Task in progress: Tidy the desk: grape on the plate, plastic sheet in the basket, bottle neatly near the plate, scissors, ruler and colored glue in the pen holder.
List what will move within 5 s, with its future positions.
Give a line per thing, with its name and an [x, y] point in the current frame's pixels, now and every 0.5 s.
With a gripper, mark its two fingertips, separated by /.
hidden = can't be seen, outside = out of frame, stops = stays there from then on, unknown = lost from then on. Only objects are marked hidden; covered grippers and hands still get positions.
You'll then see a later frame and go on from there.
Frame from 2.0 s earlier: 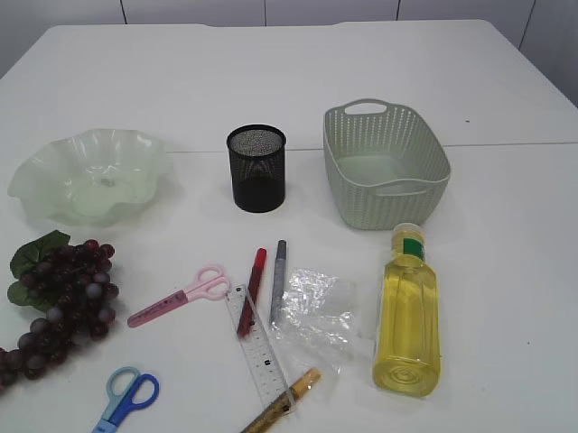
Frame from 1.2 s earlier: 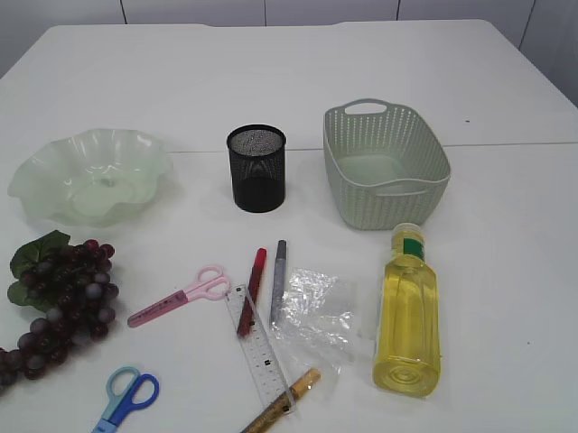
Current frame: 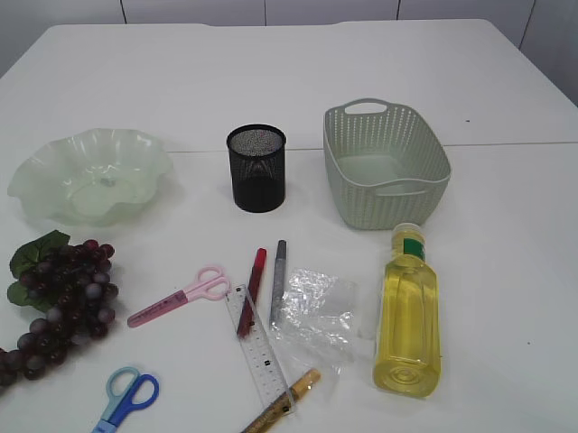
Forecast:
bunch of dark purple grapes: [61, 304] [61, 304] [61, 304] [61, 304] [61, 304] [61, 304] [61, 304] [66, 303] [56, 303] [41, 309] [50, 240]
robot's left gripper: outside outside outside/[31, 258] [3, 288]/[54, 298] [18, 307]/[65, 323] [26, 329]/[71, 345] [34, 337]/[78, 351] [56, 338]/[64, 340] [40, 329]/[47, 331] [12, 314]/[19, 315] outside

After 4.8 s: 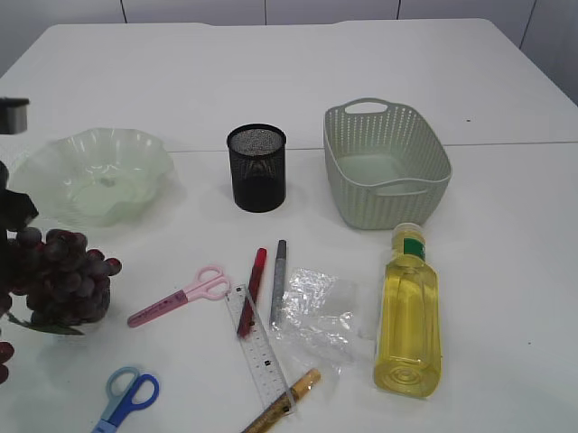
bunch of dark purple grapes: [47, 285] [57, 145] [79, 89] [71, 98] [76, 148] [80, 178] [82, 183] stops
robot's left gripper: outside outside/[1, 127] [33, 47]/[40, 48] [39, 66]/[45, 66] [46, 98]/[55, 98] [41, 103]/[75, 102] [31, 77]/[67, 75] outside/[29, 87] outside/[13, 109] outside/[20, 109] outside/[24, 108]
robot's right gripper: outside outside outside outside outside outside outside outside [530, 206]/outside [461, 198]/[510, 213] [380, 251]/[427, 242]

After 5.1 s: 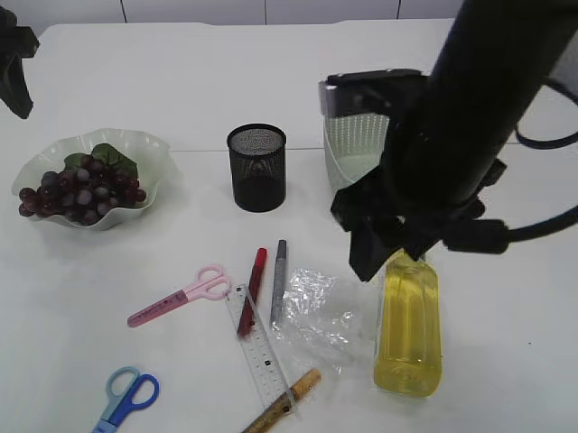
clear crumpled plastic sheet: [317, 323] [317, 323] [317, 323] [317, 323] [317, 323] [320, 326] [315, 298] [335, 223] [383, 127] [401, 102] [391, 145]
robot's left gripper: outside/[24, 108] outside/[24, 108] outside/[21, 109] outside/[15, 109] stops
robot's right gripper: [362, 269]/[404, 252] [331, 310]/[360, 279] [302, 332]/[329, 298] [308, 342]/[330, 306] [304, 353]/[326, 318] [308, 340]/[318, 324] [306, 303]/[306, 303] [271, 208]/[271, 208] [344, 83]/[344, 83] [412, 94]/[413, 94] [380, 108]/[399, 106]

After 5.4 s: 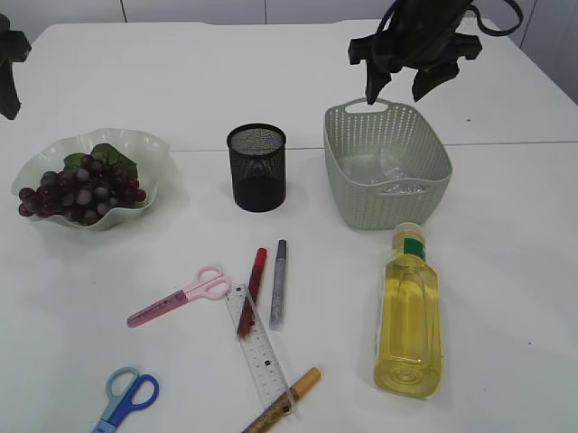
robot's left gripper: outside/[11, 109] outside/[15, 109] outside/[29, 108] outside/[38, 107] stops
robot's right gripper: [376, 97]/[416, 94] [387, 59]/[431, 58] [426, 67]/[480, 73] [462, 131]/[522, 140] [474, 259]/[540, 279] [407, 289]/[467, 306] [388, 284]/[447, 301] [390, 326]/[456, 341] [384, 323]/[448, 338] [378, 332]/[439, 347] [378, 348]/[439, 361]

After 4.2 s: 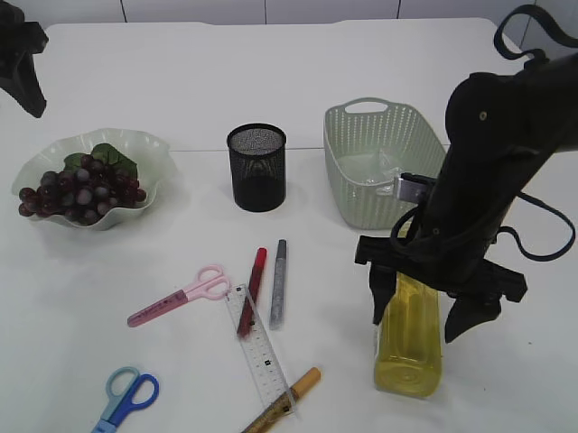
bottle of yellow liquid: [407, 314] [409, 314] [411, 315] [421, 317] [423, 318] [414, 282] [406, 246] [354, 199] [313, 160] [280, 126] [255, 88]
robot's left gripper: outside/[38, 108] outside/[38, 108] outside/[38, 108] outside/[38, 108] outside/[38, 108] [1, 111]/[36, 108] [25, 110]/[58, 104] [68, 100]/[96, 90] [112, 109]/[132, 101] [169, 115]/[179, 104] [193, 124]/[197, 120]
robot's right gripper: [380, 319]/[442, 335] [378, 339]/[440, 353] [378, 348]/[440, 361] [400, 357]/[449, 364] [405, 360]/[448, 363] [410, 373]/[452, 364] [401, 302]/[442, 290] [372, 280]/[410, 265] [281, 238]/[315, 224] [245, 209]/[279, 194] [234, 195]/[264, 170]

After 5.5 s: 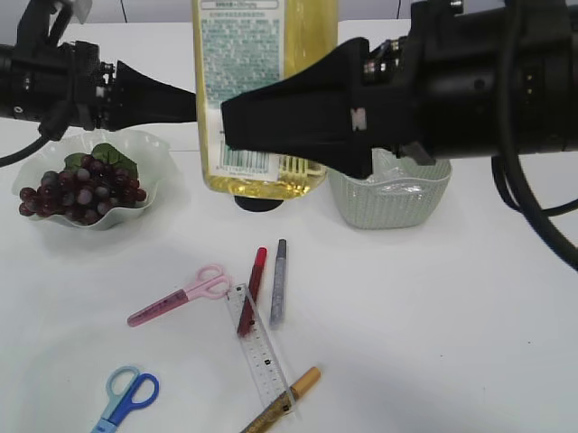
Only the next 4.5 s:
bottle of yellow liquid: [266, 25] [246, 92] [282, 137] [286, 121] [299, 106] [299, 106] [296, 107] [294, 108] [286, 113] [276, 121]
robot's left gripper: [190, 104]/[194, 102] [163, 69]/[166, 64] [162, 47]/[166, 37] [174, 23]/[176, 8] [224, 4]/outside outside outside [287, 4]/outside [299, 12]/outside [315, 14]/outside
robot's right gripper: [233, 119]/[269, 110] [237, 186]/[262, 171] [274, 221]/[286, 208] [276, 198]/[288, 189] [284, 182]/[297, 176] [284, 182]/[296, 176] [283, 180]/[296, 175] [276, 184]/[289, 178] [271, 192]/[283, 185] [263, 203]/[275, 193]

